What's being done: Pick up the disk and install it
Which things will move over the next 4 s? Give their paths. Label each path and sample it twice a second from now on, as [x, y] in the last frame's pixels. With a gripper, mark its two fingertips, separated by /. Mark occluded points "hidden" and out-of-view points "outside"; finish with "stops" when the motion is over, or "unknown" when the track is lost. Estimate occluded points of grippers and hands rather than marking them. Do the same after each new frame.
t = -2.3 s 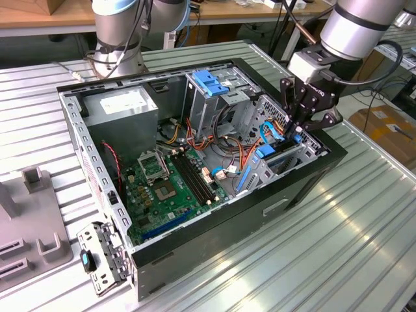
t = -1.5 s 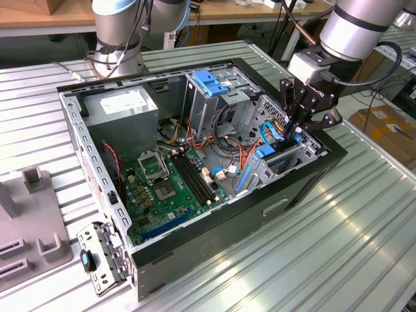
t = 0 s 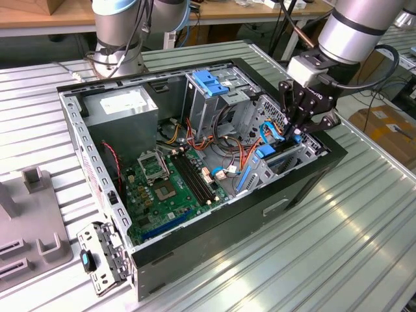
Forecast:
gripper: [287, 134]/[290, 136] [287, 135]/[289, 137] [287, 135]/[289, 137] [287, 135]/[289, 137] [285, 133]/[291, 140] [284, 132]/[293, 141] [286, 128]/[295, 137] [289, 122]/[299, 131] [290, 121]/[299, 130]

